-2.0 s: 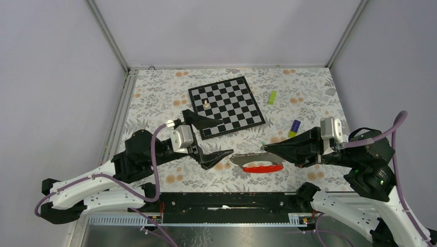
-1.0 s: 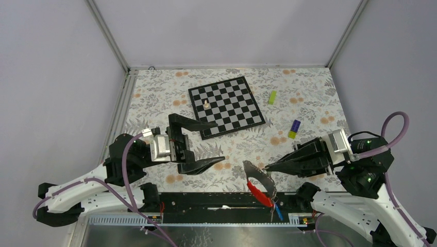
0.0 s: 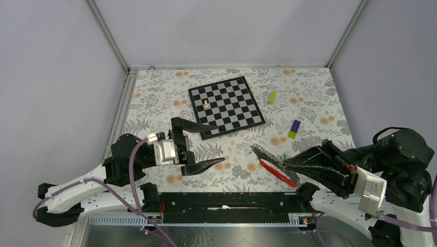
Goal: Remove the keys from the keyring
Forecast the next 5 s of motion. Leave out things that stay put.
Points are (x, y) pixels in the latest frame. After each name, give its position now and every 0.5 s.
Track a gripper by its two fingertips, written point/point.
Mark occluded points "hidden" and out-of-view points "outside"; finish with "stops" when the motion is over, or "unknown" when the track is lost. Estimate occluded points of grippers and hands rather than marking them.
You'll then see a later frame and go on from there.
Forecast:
metal keyring holder with red handle: (276, 166) (261, 162) (260, 157) (256, 154) (253, 154) (254, 157) (254, 155) (253, 152) (253, 150) stops
green-headed key: (284, 158) (266, 147) (265, 143) (263, 145) (262, 147) hidden hidden hidden hidden hidden hidden
blue-headed key: hidden (282, 178) (273, 179) (261, 178) (258, 178) (265, 178) (265, 175) (266, 173) (268, 170) (264, 170) (258, 170)
robot's left gripper: (220, 128)/(225, 158) (226, 131)/(230, 152) (233, 134)/(235, 148) (242, 136)/(244, 150) (247, 139)/(248, 150) (251, 142)/(252, 153) (253, 143)/(253, 153) (255, 143)/(255, 152) (255, 147)/(255, 147) (254, 148)/(254, 148) (254, 142)/(254, 142)
robot's right gripper: (282, 161)/(282, 161) (260, 145)/(260, 144) (259, 142)/(259, 141) (256, 138)/(256, 137) (254, 139)/(254, 138) stops

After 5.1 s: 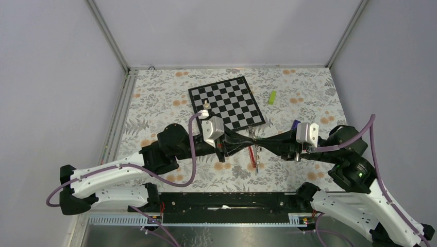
metal keyring holder with red handle: (253, 148) (251, 151) (254, 151) (254, 148) (255, 149) (254, 150) (255, 149) (256, 149) (254, 150) (253, 146) (248, 140)
blue-headed key: (257, 171) (268, 168) (264, 168) (254, 173) (261, 173) (265, 172) (264, 173) (262, 173) (260, 173) (254, 171) (253, 163)
robot's left gripper: (254, 141)/(254, 141) (252, 133)/(255, 144) (249, 137)/(251, 153) (249, 139)/(251, 150) (252, 138)/(254, 147) (254, 139)/(255, 147) (256, 143)/(256, 148) (257, 143)/(257, 147) (258, 145)/(258, 145) (255, 143)/(255, 143) (251, 137)/(251, 137)
robot's right gripper: (253, 141)/(253, 140) (253, 139)/(253, 138) (255, 137)/(256, 136) (256, 136)/(256, 136) (257, 137)/(257, 136) (256, 137)/(256, 137) (256, 137)/(256, 136) (256, 137)/(256, 137) (257, 138)/(257, 138) (254, 139)/(254, 139) (252, 131)/(252, 131)

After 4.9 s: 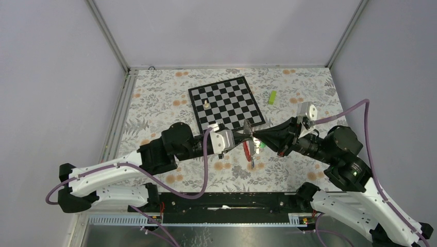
metal keyring holder with red handle: (249, 141) (245, 139) (247, 141) (250, 146) (253, 152) (256, 158) (254, 160) stops
blue-headed key: (253, 164) (257, 160) (262, 157) (265, 160) (265, 168) (266, 175) hidden hidden hidden hidden (260, 181)
robot's left gripper: (251, 137)/(251, 137) (250, 138)/(250, 138) (250, 137)/(250, 137) (246, 135)/(249, 144) (236, 135)/(240, 147) (243, 143)/(245, 150) (250, 151)/(250, 158) (251, 148)/(252, 155) (253, 148)/(253, 155) (254, 154)/(254, 154) (254, 156)/(254, 156)
robot's right gripper: (252, 132)/(252, 131) (252, 131)/(252, 131) (251, 129)/(251, 129) (252, 128)/(252, 128) (254, 139)/(254, 138) (255, 150)/(255, 149) (255, 151)/(255, 151) (252, 153)/(252, 153) stops

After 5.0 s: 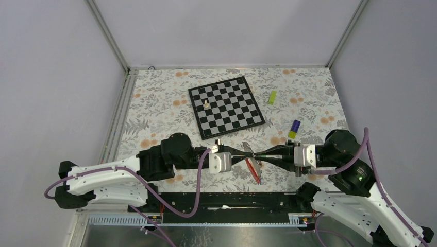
metal keyring holder with red handle: (252, 162) (251, 162) (250, 162) (251, 165) (251, 166) (251, 166) (251, 164) (248, 152) (245, 139) (241, 131) (239, 127)
green-headed key: hidden hidden (257, 155) (257, 153) (257, 153) (258, 153) (257, 152) (252, 140) hidden hidden hidden
robot's left gripper: (254, 156)/(254, 156) (254, 156)/(254, 156) (253, 157)/(253, 157) (253, 157)/(253, 157) (253, 154)/(253, 159) (254, 155)/(254, 158) (255, 157)/(255, 157) (250, 142)/(250, 142) (248, 123)/(248, 123) (240, 118)/(240, 118) (236, 115)/(236, 115)
robot's right gripper: (253, 157)/(253, 153) (254, 158)/(254, 152) (254, 155)/(254, 154) (254, 156)/(254, 156) (253, 156)/(253, 156) (253, 157)/(253, 157) (254, 159)/(254, 153) (259, 158)/(261, 146) (257, 142)/(260, 133) (249, 137)/(252, 131) (242, 135)/(245, 128)

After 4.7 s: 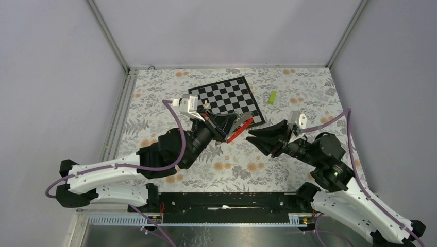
metal keyring holder with red handle: (238, 127) (240, 126) (242, 126) (243, 125) (244, 124) (243, 124) (242, 130) (242, 136) (245, 141) stops
green-headed key: hidden hidden (244, 114) (245, 113) (245, 113) (245, 112) (243, 117) (245, 124) (249, 129) (251, 128) (250, 125)
robot's left gripper: (237, 114)/(237, 114) (237, 114)/(237, 114) (240, 111)/(240, 111) (243, 113)/(243, 113) (243, 111)/(243, 111) (243, 111)/(243, 111) (239, 115)/(239, 115) (240, 121)/(240, 121) (245, 126)/(245, 126) (251, 128)/(251, 128) (251, 126)/(251, 126)
robot's right gripper: (246, 137)/(248, 131) (243, 131)/(245, 123) (243, 127)/(246, 120) (243, 123)/(246, 118) (242, 119)/(245, 114) (245, 113)/(245, 113) (245, 119)/(245, 119) (245, 127)/(245, 127) (249, 133)/(249, 133) (249, 133)/(249, 133) (247, 129)/(247, 129)

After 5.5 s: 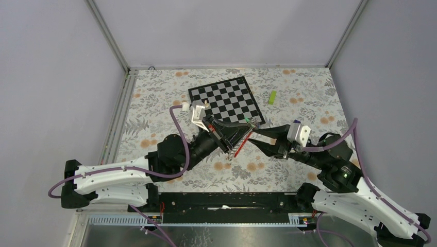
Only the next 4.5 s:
metal keyring holder with red handle: (242, 141) (245, 139) (249, 137) (251, 138) (250, 138) (249, 136) (249, 133) (247, 132) (254, 143) (257, 143)
green-headed key: (248, 121) (247, 119) (255, 123) (255, 122) (255, 120) (255, 118) (254, 117) (254, 117) (255, 120) (260, 123)
blue-headed key: hidden (259, 126) (266, 135) (269, 139) hidden hidden hidden hidden hidden hidden
robot's right gripper: (247, 138)/(250, 129) (248, 135)/(250, 130) (253, 132)/(256, 127) (252, 132)/(254, 128) (253, 129)/(254, 127) (253, 126)/(253, 126) (252, 122)/(252, 122) (249, 120)/(251, 119) (250, 133)/(255, 123) (254, 134)/(258, 126)

